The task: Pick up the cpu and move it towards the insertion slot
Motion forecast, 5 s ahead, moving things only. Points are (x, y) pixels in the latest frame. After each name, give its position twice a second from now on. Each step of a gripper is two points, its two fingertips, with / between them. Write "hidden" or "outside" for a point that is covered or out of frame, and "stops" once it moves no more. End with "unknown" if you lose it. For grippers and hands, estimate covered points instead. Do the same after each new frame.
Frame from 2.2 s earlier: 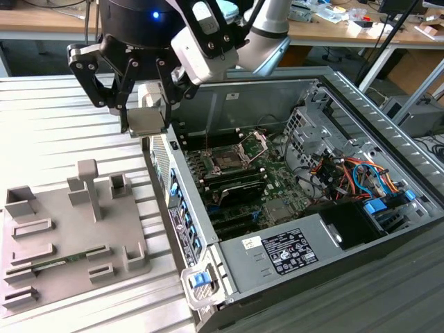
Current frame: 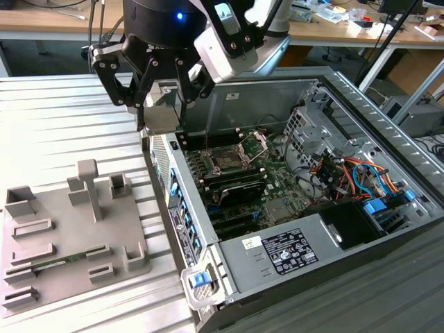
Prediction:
silver square CPU: (161, 119) (165, 119) (169, 119) (172, 119) (176, 119) (180, 118) (184, 118) (188, 117) (191, 117) (194, 117) (197, 117)
black two-finger gripper: (140, 129)/(182, 123) (144, 129)/(185, 123) (148, 128)/(189, 123) (151, 128)/(192, 122) (155, 128)/(195, 122) (159, 127)/(199, 122) (163, 127)/(202, 121) (167, 126)/(206, 121) (171, 126)/(209, 121) (174, 126)/(212, 120) (177, 126)/(215, 120)

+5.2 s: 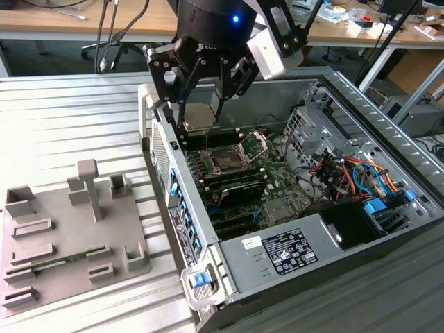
silver square CPU: (198, 117) (201, 116) (204, 116) (207, 115) (210, 115) (213, 115) (216, 114) (219, 114) (222, 114) (225, 114) (228, 113)
black two-finger gripper: (178, 126)/(216, 120) (181, 125)/(219, 120) (185, 125)/(222, 119) (188, 124)/(225, 119) (191, 124)/(228, 119) (194, 124)/(230, 118) (197, 123)/(233, 118) (200, 123)/(236, 118) (203, 123)/(239, 117) (206, 123)/(241, 117) (210, 122)/(244, 117)

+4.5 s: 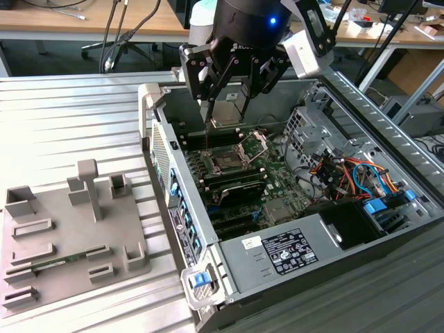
silver square CPU: (225, 114) (228, 113) (233, 113) (239, 112) (243, 112) (246, 112) (249, 111) (252, 111) (255, 111) (258, 110) (260, 110)
black two-finger gripper: (206, 123)/(241, 117) (210, 122)/(244, 117) (215, 122)/(249, 116) (221, 121)/(255, 115) (225, 120)/(258, 115) (228, 120)/(261, 114) (232, 120)/(265, 114) (235, 119)/(268, 114) (238, 119)/(270, 113) (240, 119)/(272, 113) (242, 118)/(274, 113)

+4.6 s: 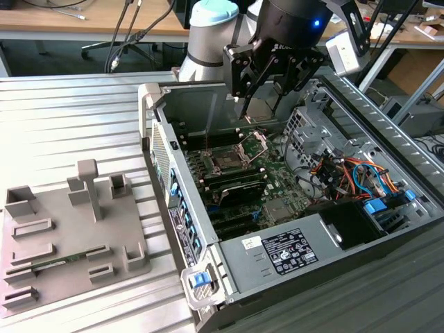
silver square CPU: (258, 110) (260, 110) (262, 110) (264, 110) (265, 110) (267, 110) (269, 109) (271, 109) (273, 109) (275, 109) (278, 108)
black two-finger gripper: (241, 119)/(273, 113) (243, 118)/(275, 113) (245, 118)/(276, 113) (247, 118)/(278, 112) (249, 118)/(280, 112) (251, 117)/(281, 112) (253, 117)/(283, 112) (254, 117)/(285, 112) (257, 116)/(287, 111) (259, 116)/(289, 111) (261, 116)/(291, 111)

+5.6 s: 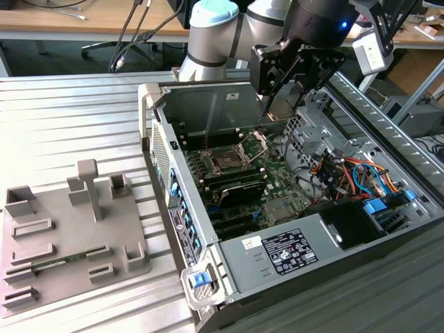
silver square CPU: (280, 108) (282, 108) (283, 108) (286, 108) (288, 108) (290, 107) (293, 107) (296, 107) stops
black two-finger gripper: (264, 116)/(294, 110) (265, 115)/(295, 110) (267, 115)/(297, 110) (270, 115)/(299, 110) (272, 115)/(301, 110) (274, 114)/(304, 110) (277, 114)/(306, 109) (280, 114)/(308, 109) stops

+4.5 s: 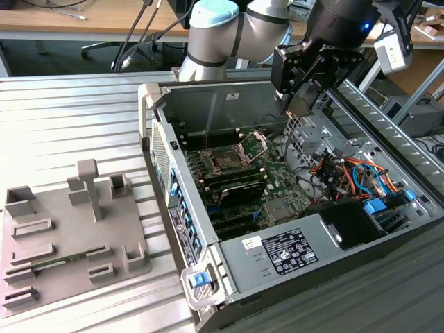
silver square CPU: (299, 106) (297, 105) (296, 104) (294, 103) (293, 102) (292, 101) stops
black two-finger gripper: (283, 113)/(312, 108) (281, 112)/(310, 107) (280, 111)/(309, 106) (278, 110)/(307, 105) (277, 109)/(306, 104) (276, 108)/(305, 103) stops

